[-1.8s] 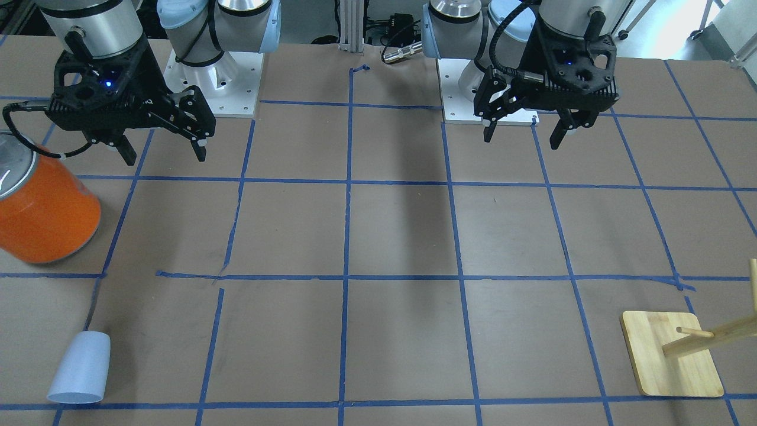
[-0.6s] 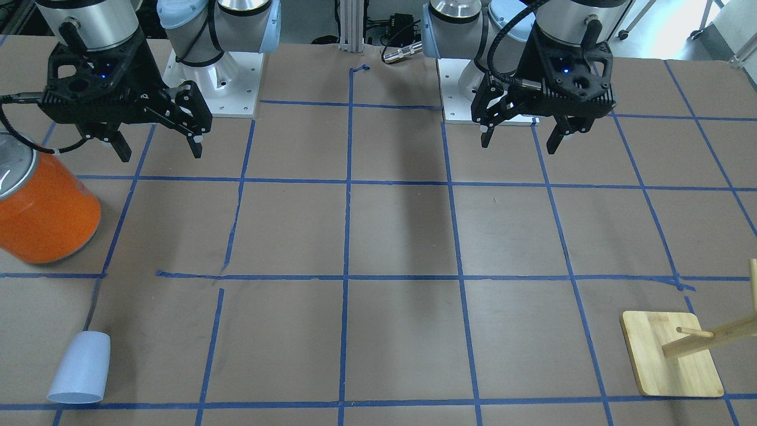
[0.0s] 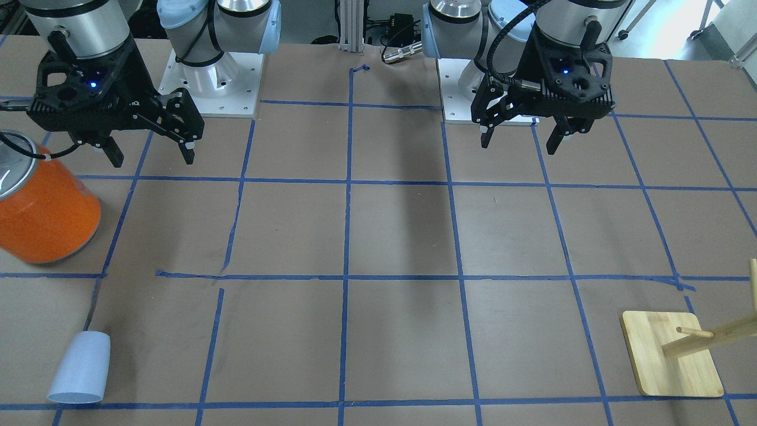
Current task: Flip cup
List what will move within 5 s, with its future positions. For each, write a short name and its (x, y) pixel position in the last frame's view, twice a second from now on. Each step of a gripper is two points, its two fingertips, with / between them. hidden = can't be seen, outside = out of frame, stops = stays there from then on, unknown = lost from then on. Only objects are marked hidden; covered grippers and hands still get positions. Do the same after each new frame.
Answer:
light blue cup: (80, 368) (80, 368) (80, 368) (80, 368) (80, 368) (118, 365) (186, 360) (271, 333) (311, 317) (336, 306) (362, 294)
robot's right gripper: (185, 166)/(121, 168) (129, 248)/(69, 248) (96, 325)/(41, 330) (112, 354)/(62, 359) (110, 361)/(65, 366) (124, 355)/(82, 363) (196, 335)/(160, 363) (271, 311)/(256, 348) (309, 293)/(312, 329) (345, 277)/(354, 309) (360, 278)/(366, 310)

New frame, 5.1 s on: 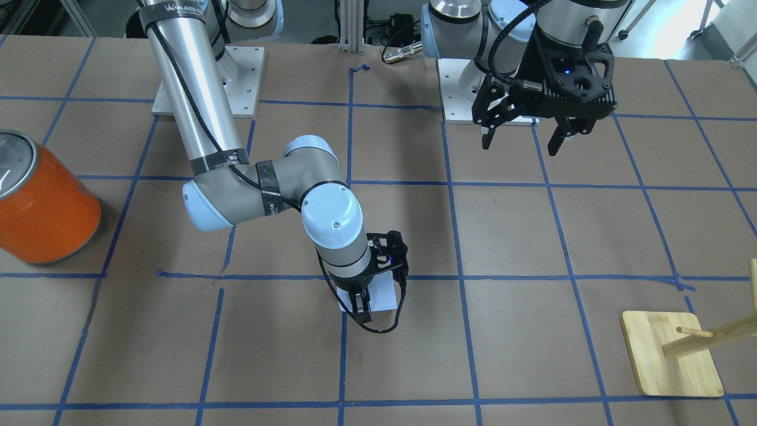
robot's left gripper: (548, 152)/(488, 147) (547, 152)/(487, 147) (547, 153)/(487, 147) (547, 153)/(487, 147) (548, 152)/(488, 146) (541, 176)/(482, 169) (486, 214)/(444, 203) (447, 264)/(415, 255) (415, 282)/(388, 275) (390, 286)/(363, 282) (378, 286)/(353, 285)
robot's right gripper: (361, 278)/(366, 310) (360, 273)/(364, 314) (344, 271)/(344, 314) (270, 238)/(247, 286) (210, 185)/(161, 226) (183, 144)/(116, 159) (168, 143)/(103, 138) stops

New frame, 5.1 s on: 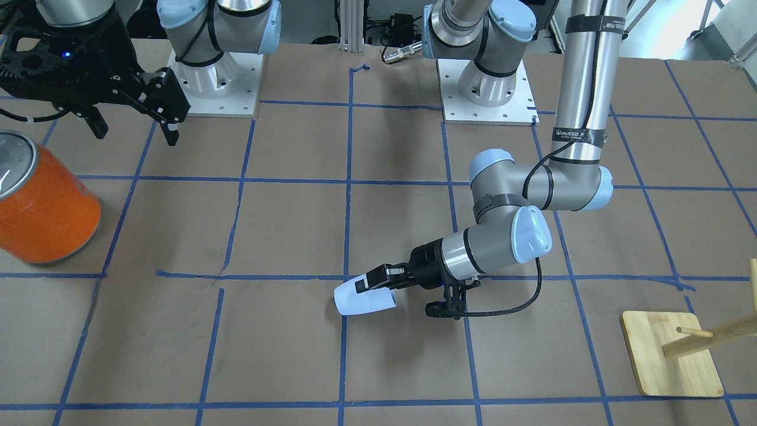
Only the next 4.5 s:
light blue cup: (364, 296) (371, 300) (397, 307) (462, 319) (528, 330) (545, 340) stops
robot's left gripper: (372, 288)/(354, 287) (361, 294)/(360, 294) (382, 308)/(380, 309) (450, 314)/(448, 314) (522, 321)/(519, 321) (532, 337)/(530, 336) (533, 339)/(527, 338) (561, 301)/(516, 297) (544, 210)/(485, 205) (521, 163)/(460, 158)

